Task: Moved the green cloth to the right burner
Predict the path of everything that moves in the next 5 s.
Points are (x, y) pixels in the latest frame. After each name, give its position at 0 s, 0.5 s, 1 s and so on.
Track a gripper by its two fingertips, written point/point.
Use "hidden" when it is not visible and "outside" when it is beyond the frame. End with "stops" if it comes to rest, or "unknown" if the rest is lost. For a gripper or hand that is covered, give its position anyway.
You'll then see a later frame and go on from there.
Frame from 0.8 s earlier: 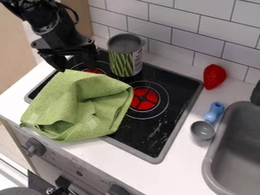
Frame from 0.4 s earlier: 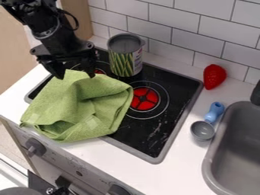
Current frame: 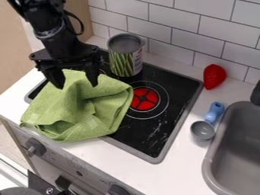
green cloth: (79, 106) (79, 106) (79, 105) (81, 104) (82, 103) (109, 107) (129, 112) (135, 113) (132, 114) (133, 115) (136, 117)
black robot gripper: (60, 88)/(95, 86) (72, 98)/(94, 96) (81, 105)/(93, 103) (85, 108)/(94, 106) (88, 110)/(95, 109) (116, 116)/(122, 115) (138, 120)/(145, 119) (140, 121)/(147, 120) (131, 107)/(138, 106) (136, 106)/(143, 105) (148, 101)/(157, 100)

